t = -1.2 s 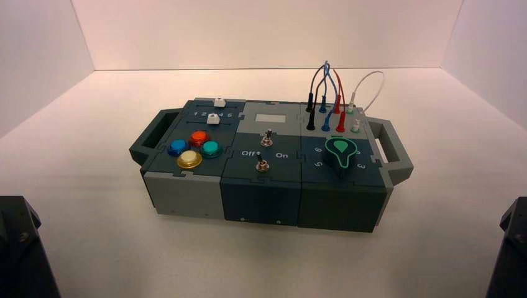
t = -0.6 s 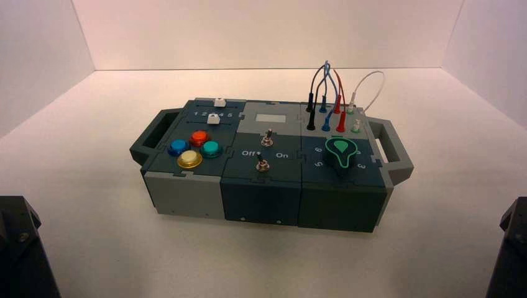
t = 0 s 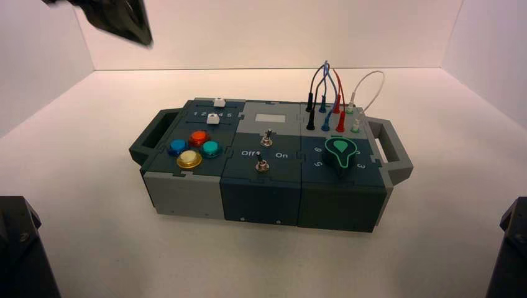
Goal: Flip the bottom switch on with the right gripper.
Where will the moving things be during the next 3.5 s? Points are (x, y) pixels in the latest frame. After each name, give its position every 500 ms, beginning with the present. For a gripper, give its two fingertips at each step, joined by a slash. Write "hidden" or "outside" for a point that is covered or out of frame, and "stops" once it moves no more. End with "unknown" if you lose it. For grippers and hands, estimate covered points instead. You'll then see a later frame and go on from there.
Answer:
left gripper: (148, 46)/(152, 44) (154, 87)/(158, 85) (160, 127)/(164, 126) (162, 136)/(166, 135) stops
right gripper: outside outside (252, 56)/(256, 59) (247, 89)/(251, 92) (241, 129)/(245, 132) (241, 152)/(245, 154) (242, 158)/(247, 161) (250, 159)/(254, 161)

